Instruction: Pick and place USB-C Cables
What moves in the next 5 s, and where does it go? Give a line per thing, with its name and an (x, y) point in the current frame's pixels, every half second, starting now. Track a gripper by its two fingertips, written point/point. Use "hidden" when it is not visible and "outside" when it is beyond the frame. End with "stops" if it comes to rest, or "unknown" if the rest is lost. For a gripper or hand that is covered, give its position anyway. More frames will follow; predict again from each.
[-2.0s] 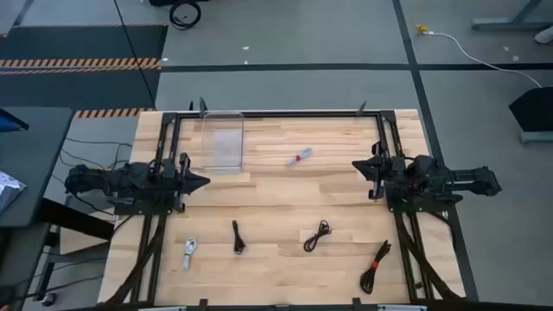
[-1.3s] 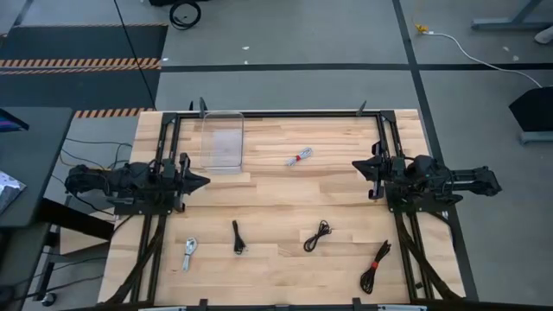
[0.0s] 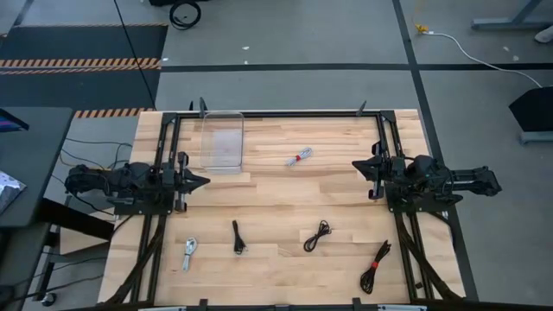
robot's left gripper: (211, 181)/(211, 181) (208, 177)/(208, 178) (203, 173)/(202, 175) (207, 179)/(211, 189) (188, 223)/(198, 231) (182, 243)/(194, 248) (191, 254)/(204, 258) (185, 253)/(198, 256) stops
robot's right gripper: (352, 163)/(352, 162) (354, 161)/(354, 160) (358, 159)/(358, 157) (347, 170)/(348, 159) (345, 165)/(348, 152) (344, 169)/(346, 155) (343, 180)/(343, 166) (343, 187)/(341, 173) stops

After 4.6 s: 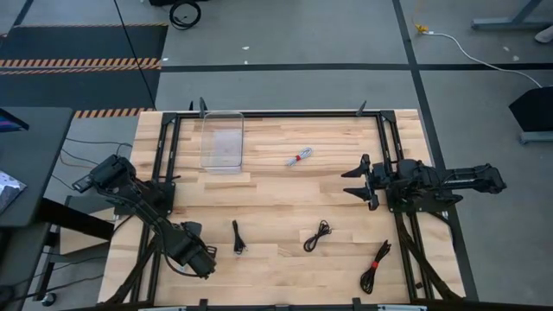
white cable with red tie: (299, 156) (299, 156) (299, 156) (299, 156) (299, 156) hidden hidden hidden (249, 130) (236, 134) (232, 139)
robot's left gripper: (182, 253)/(195, 257) (188, 250)/(200, 255) (238, 201)/(248, 211) (264, 186)/(269, 200) (262, 210)/(264, 225) (254, 218)/(258, 233) (246, 220)/(251, 235) (244, 218)/(249, 233) (240, 227)/(244, 242) stops
robot's right gripper: (343, 189)/(341, 175) (342, 185)/(341, 171) (330, 174)/(330, 159) (307, 178)/(307, 164) (297, 160)/(297, 148) (299, 162)/(297, 153) (297, 156)/(297, 155) (264, 143)/(264, 143) (247, 134)/(247, 134) (233, 141)/(233, 140) (233, 143)/(233, 142)

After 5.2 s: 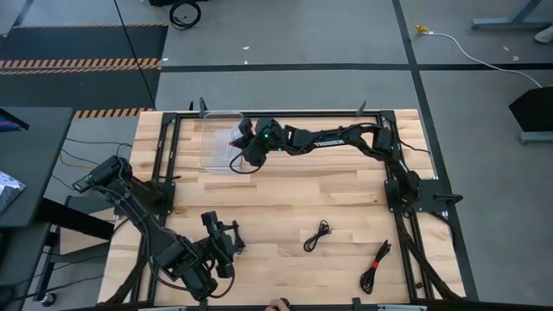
white cable with red tie: (232, 140) (234, 151) stops
looped black cable: (317, 236) (317, 236) (317, 236) (317, 236) (317, 236) (316, 235) (303, 219) (286, 207) (278, 199) stops
robot's left gripper: (239, 227)/(243, 242) (239, 227)/(243, 242) (239, 227)/(244, 242) (242, 223)/(244, 237) (248, 224)/(249, 236) (248, 224)/(250, 236) (249, 223)/(251, 235) (253, 209)/(256, 220) (261, 194)/(265, 210) (265, 188)/(271, 204) (268, 196)/(269, 201)
robot's right gripper: (235, 144)/(234, 142) (239, 140)/(236, 133) (262, 159)/(261, 149) (318, 221)/(313, 212) (329, 236)/(323, 228) (326, 229)/(323, 222) (317, 216)/(317, 216) (297, 204)/(297, 204) (290, 198)/(290, 198) stops

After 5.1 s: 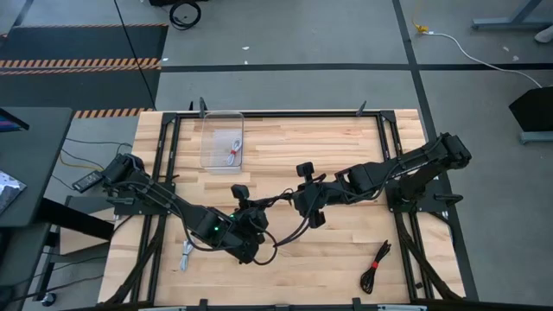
looped black cable: (276, 198) (270, 188) (242, 154) hidden hidden hidden (223, 143) stops
black cable with red tie: (374, 268) (374, 268) (374, 268) (374, 268) (374, 268) (374, 268) (374, 268) (374, 268) (374, 268) (374, 268) (359, 261)
robot's left gripper: (269, 199)/(269, 199) (261, 188)/(261, 189) (231, 148)/(231, 149) (218, 132)/(219, 133) (216, 130)/(223, 136) (233, 139)/(239, 148) (286, 203)/(287, 216) (289, 223)/(289, 237) (283, 245)/(281, 259) (281, 250)/(280, 263) (281, 250)/(279, 263)
robot's right gripper: (290, 196)/(290, 196) (297, 199)/(295, 191) (305, 201)/(303, 187) (315, 206)/(313, 193) (317, 209)/(314, 196) (333, 208)/(330, 196) (357, 245)/(352, 233) (371, 268)/(366, 255) (380, 271)/(374, 259) (383, 268)/(378, 256) (384, 258)/(381, 248)

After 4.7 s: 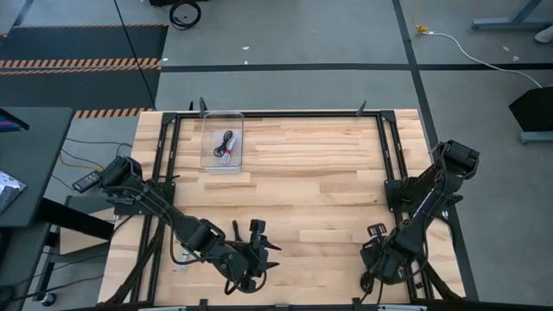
black cable with red tie: (374, 268) (349, 256) (324, 245) (303, 234) (296, 227) (298, 224) (297, 219) (296, 216) (288, 206) (280, 195) (254, 168)
robot's left gripper: (281, 250)/(280, 263) (281, 249)/(279, 263) (279, 246)/(277, 258) (280, 237)/(279, 249) (287, 228)/(286, 244) (296, 223)/(296, 243) (295, 215)/(297, 232) (292, 202)/(297, 219) (296, 212)/(297, 218) (280, 195)/(281, 198) (255, 158)/(256, 160)
robot's right gripper: (383, 264)/(379, 252) (382, 254)/(381, 250) (348, 250)/(347, 248) (312, 226)/(312, 224) (306, 219)/(305, 218) (301, 216)/(301, 214) (302, 217)/(302, 216) (303, 221)/(303, 219) (302, 221)/(302, 218) (307, 228)/(305, 218) (310, 223)/(310, 205)

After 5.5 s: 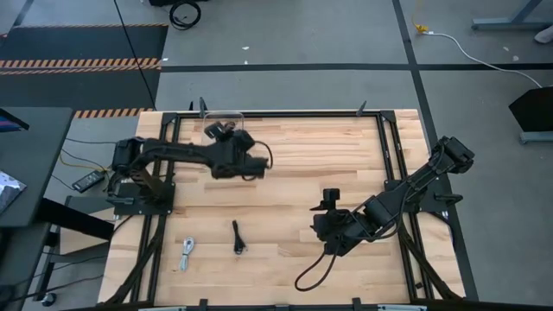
black cable with red tie: (226, 134) hidden hidden hidden hidden (221, 142) (221, 142) (217, 141) (216, 140) (217, 143) (219, 145)
robot's left gripper: (230, 129)/(232, 131) (221, 124)/(225, 127) (218, 121)/(229, 130) (220, 122)/(228, 133) (220, 142)/(223, 153) (207, 136)/(209, 146) (204, 135)/(205, 147) (205, 139)/(205, 146) (204, 139)/(206, 141) (208, 140)/(213, 147) (209, 142)/(215, 155)

